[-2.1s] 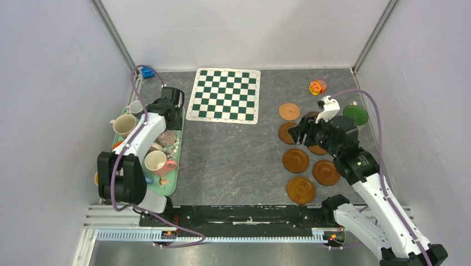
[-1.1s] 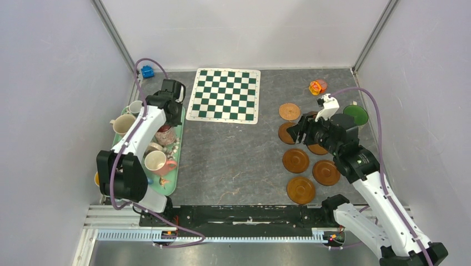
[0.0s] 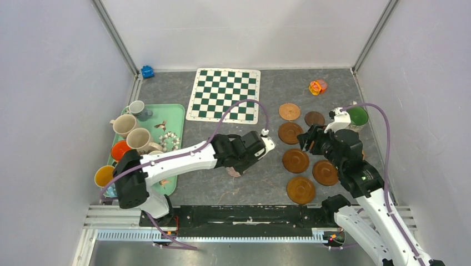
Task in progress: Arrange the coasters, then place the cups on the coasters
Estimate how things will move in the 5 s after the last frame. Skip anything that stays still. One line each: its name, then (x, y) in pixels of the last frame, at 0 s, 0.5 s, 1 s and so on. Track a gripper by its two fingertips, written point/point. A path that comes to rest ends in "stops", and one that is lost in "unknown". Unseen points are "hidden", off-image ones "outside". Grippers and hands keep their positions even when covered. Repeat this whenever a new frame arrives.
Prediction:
pink patterned mug: (235, 162) (238, 162) (240, 162) (240, 162) (240, 162) (239, 162) (241, 160) (272, 142) (301, 125) (301, 117) (302, 108)
robot's left gripper: (243, 165)/(243, 165) (246, 162)/(250, 169) (236, 136)/(254, 151) (191, 131)/(212, 135) (184, 144)/(205, 150) stops
robot's right gripper: (298, 135)/(311, 135) (302, 134)/(315, 135) (292, 140)/(304, 140) (267, 148)/(278, 145) (239, 155)/(250, 150) (244, 154)/(248, 152) (247, 153)/(247, 153) (273, 132)/(273, 132) (317, 122)/(318, 122) (320, 114)/(320, 114) (316, 101)/(316, 101)

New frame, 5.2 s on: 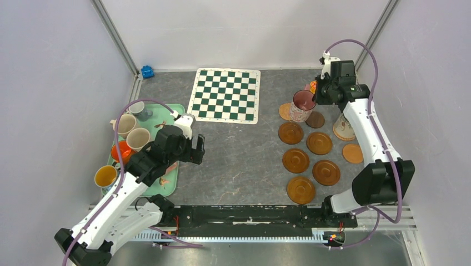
plain pink mug with cream interior: (159, 163) (159, 163) (159, 163) (159, 163) (159, 163) (159, 163) (159, 163) (159, 163) (159, 163) (160, 164) (171, 163)
robot's left gripper: (183, 145)/(203, 151) (183, 145)/(203, 151) (182, 145)/(203, 150) (182, 145)/(203, 150) (182, 145)/(203, 150) (180, 144)/(201, 149) (161, 146)/(184, 144) (154, 156)/(167, 150) (157, 163)/(166, 157) (164, 161)/(164, 161) (170, 153)/(170, 153)
robot's right gripper: (315, 99)/(315, 99) (309, 96)/(309, 96) (306, 96)/(306, 96) (305, 96)/(305, 96) (303, 95)/(306, 95) (297, 85)/(308, 86) (258, 107)/(274, 104) (260, 125)/(275, 122) (261, 123)/(276, 119) (261, 122)/(276, 119) (264, 120)/(279, 117)

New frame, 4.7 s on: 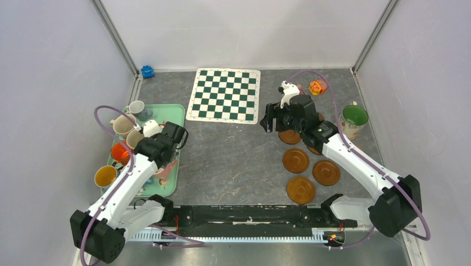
plain pink mug with cream interior: (161, 165) (182, 160) (213, 167) (227, 166) (231, 165) (231, 165) (231, 165) (231, 165) (234, 164) (263, 150) (298, 132)
robot's left gripper: (164, 157)/(164, 157) (186, 152)/(186, 152) (221, 162)/(221, 162) (237, 162)/(239, 164) (221, 143)/(240, 154) (188, 136)/(210, 145) (173, 139)/(196, 145) stops
robot's right gripper: (262, 122)/(277, 118) (270, 116)/(287, 113) (280, 110)/(299, 108) (287, 109)/(307, 108) (280, 116)/(297, 114) (256, 140)/(265, 136) (235, 161)/(242, 156) (235, 159)/(241, 155) (240, 154)/(240, 154) (264, 136)/(265, 136) (317, 121)/(317, 121)

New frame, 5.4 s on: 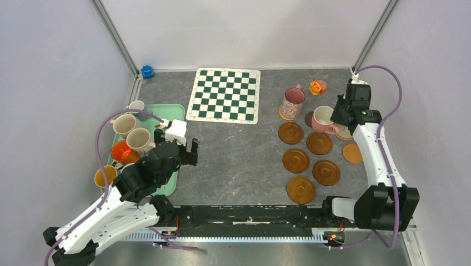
tall beige mug: (143, 143) (143, 143) (143, 143) (143, 143) (143, 143) (143, 143) (143, 143) (143, 143) (143, 143) (146, 145) (151, 149)
robot's left gripper: (174, 139)/(197, 145) (174, 139)/(197, 145) (173, 139)/(196, 145) (173, 139)/(196, 145) (173, 139)/(196, 145) (173, 139)/(196, 145) (172, 140)/(195, 146) (156, 139)/(177, 135) (136, 134)/(151, 125) (145, 138)/(154, 133) (151, 139)/(151, 139)
robot's right gripper: (335, 117)/(335, 117) (333, 111)/(333, 111) (332, 109)/(333, 110) (332, 111)/(332, 111) (331, 110)/(331, 110) (328, 103)/(335, 106) (316, 91)/(327, 95) (282, 129)/(292, 128) (278, 142)/(288, 139) stops

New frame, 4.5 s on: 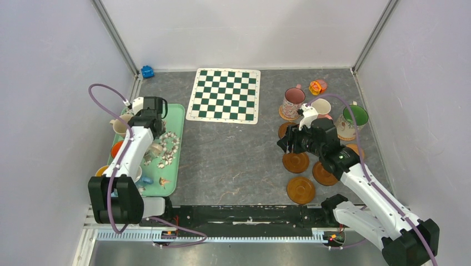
tall beige mug: (146, 145) (152, 149) (155, 146) (183, 145) (223, 155) (241, 158) (240, 158) (240, 158) (240, 158) (244, 157) (273, 126)
robot's left gripper: (146, 139)/(154, 134) (152, 139)/(152, 139) (157, 136)/(157, 136) (199, 140)/(199, 140) (233, 158)/(233, 158) (248, 156)/(258, 167) (227, 129)/(247, 141) (188, 128)/(210, 136) (183, 136)/(205, 144) stops
robot's right gripper: (278, 142)/(288, 139) (278, 142)/(288, 139) (277, 142)/(287, 140) (280, 141)/(291, 139) (284, 140)/(296, 139) (287, 139)/(299, 139) (280, 139)/(291, 138) (249, 149)/(259, 145) (247, 150)/(255, 147) (255, 148)/(255, 148) (285, 123)/(286, 123)

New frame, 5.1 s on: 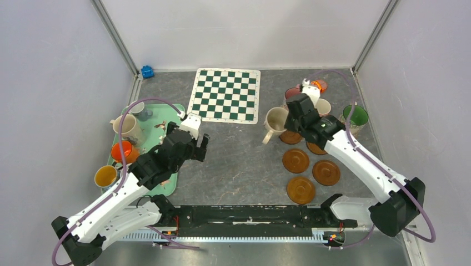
tall beige mug: (276, 122) (293, 121) stops
robot's left gripper: (182, 136)/(204, 144) (181, 136)/(203, 144) (181, 137)/(203, 144) (181, 137)/(203, 144) (181, 137)/(203, 144) (179, 136)/(201, 143) (155, 138)/(178, 137) (129, 153)/(143, 141) (120, 167)/(130, 151) (109, 175)/(112, 161) (109, 172)/(111, 163)
robot's right gripper: (289, 121)/(290, 121) (309, 120)/(310, 120) (311, 121)/(311, 121) (308, 118)/(309, 119) (307, 121)/(308, 121) (301, 106)/(312, 111) (288, 96)/(302, 98) (283, 111)/(297, 110) stops

